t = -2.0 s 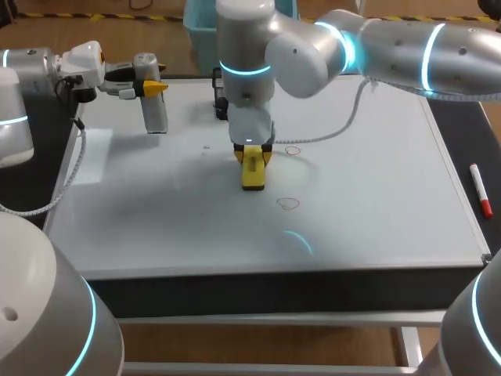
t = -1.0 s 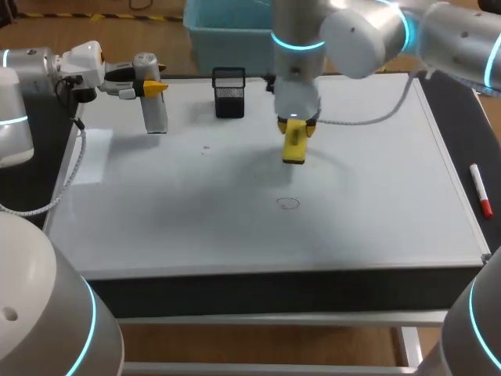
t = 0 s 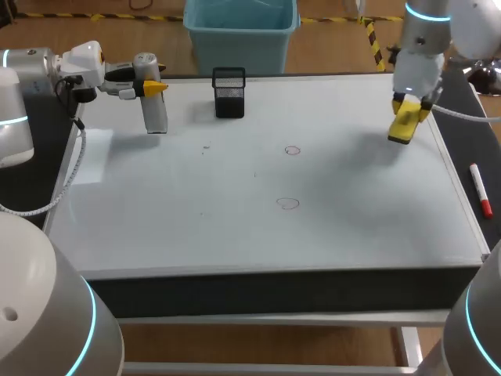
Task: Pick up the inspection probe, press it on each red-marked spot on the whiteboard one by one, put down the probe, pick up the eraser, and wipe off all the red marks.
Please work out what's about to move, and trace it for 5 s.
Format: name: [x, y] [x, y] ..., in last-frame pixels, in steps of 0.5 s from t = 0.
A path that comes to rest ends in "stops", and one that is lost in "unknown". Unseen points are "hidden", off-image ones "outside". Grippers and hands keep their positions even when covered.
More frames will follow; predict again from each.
gray cylindrical inspection probe: [152, 94] [152, 94] [172, 98] [223, 107] [263, 109] [285, 113] [290, 115] [291, 117] [289, 112] [259, 101] [210, 97]
robot's left gripper: [159, 75] [159, 75] [173, 79] [232, 90] [274, 91] [299, 96] [302, 98] [303, 101] [303, 98] [273, 82] [218, 78]
robot's right gripper: [409, 114] [419, 117] stops

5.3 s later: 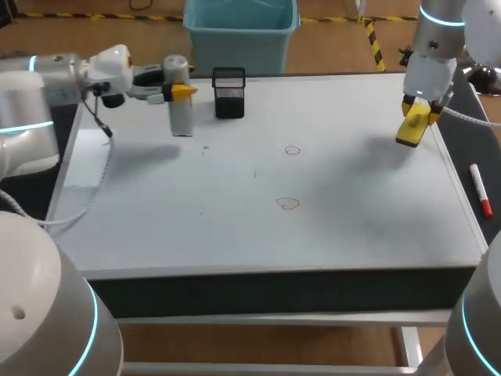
yellow whiteboard eraser: [415, 124] [415, 124] [405, 123] [363, 127] [316, 135] [293, 142] [287, 147] [288, 148] [292, 147] [305, 146] [320, 144]
gray cylindrical inspection probe: [179, 96] [159, 96] stops
robot's left gripper: [189, 77] [165, 77] stops
robot's right gripper: [419, 117] [419, 117] [418, 117] [363, 116] [313, 127] [290, 132] [285, 138] [286, 140] [290, 140] [304, 139] [322, 137]

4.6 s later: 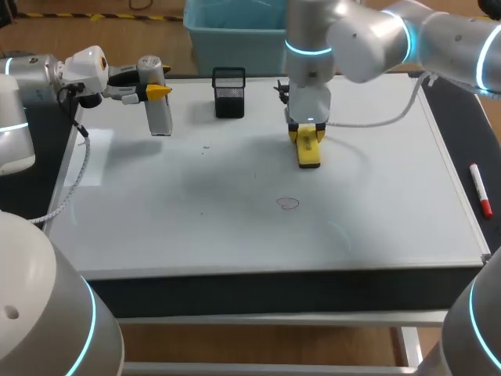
yellow whiteboard eraser: [308, 146] [323, 143] [307, 132] [287, 144] [286, 147] [295, 146] [308, 142] [327, 136] [350, 129] [379, 122] [400, 117]
robot's right gripper: [308, 139] [323, 135] [307, 124] [286, 136] [285, 139] [291, 139] [309, 138] [325, 135] [357, 114] [387, 108] [404, 110]

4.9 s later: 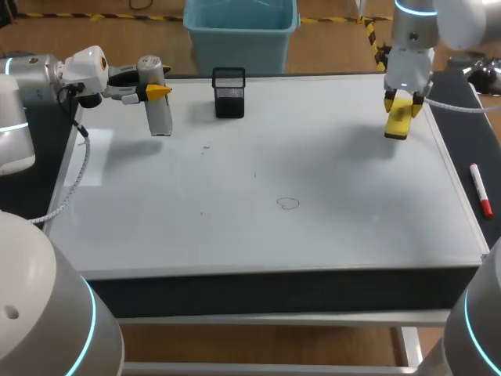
gray cylindrical inspection probe: [156, 96] [158, 98] [165, 103] [197, 123] [229, 143] [261, 157] [282, 165] [287, 170] [288, 172] [288, 172] [284, 166]
robot's left gripper: [163, 77] [163, 77] [170, 83] [195, 115] [237, 136] [276, 138] [298, 152] [302, 157] [302, 157] [302, 157] [300, 153]

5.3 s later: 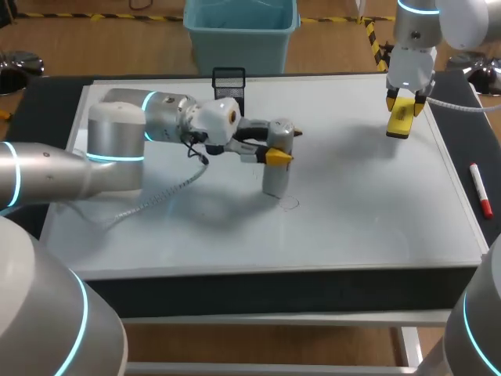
yellow whiteboard eraser: [402, 117] [402, 117] [402, 117] [402, 117] [402, 117] [381, 127] [338, 155] [302, 180] [286, 188] [285, 192] [285, 197]
gray cylindrical inspection probe: [278, 158] [250, 146] [223, 133] [195, 121] [188, 121] stops
robot's left gripper: [292, 143] [253, 116] [222, 104] [204, 101] [194, 102] stops
robot's right gripper: [405, 110] [405, 110] [405, 110] [405, 110] [405, 110] [386, 118] [336, 146] [298, 174] [283, 181] [279, 187] [282, 190]

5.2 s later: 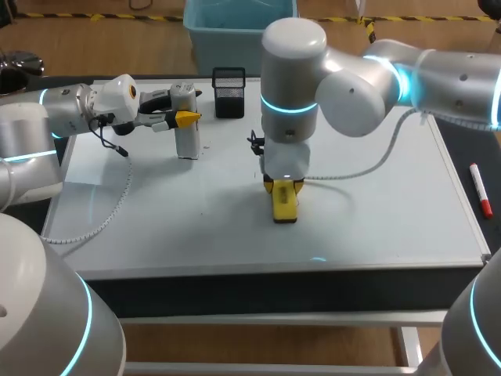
yellow whiteboard eraser: [284, 198] [299, 196] [312, 195] [300, 201] [283, 208] [282, 210] [286, 210] [299, 207] [312, 198] [325, 179] [337, 166]
robot's right gripper: [284, 189] [300, 186] [314, 186] [301, 181] [282, 196] [277, 201] [284, 201] [300, 198] [314, 195] [325, 167] [337, 157]

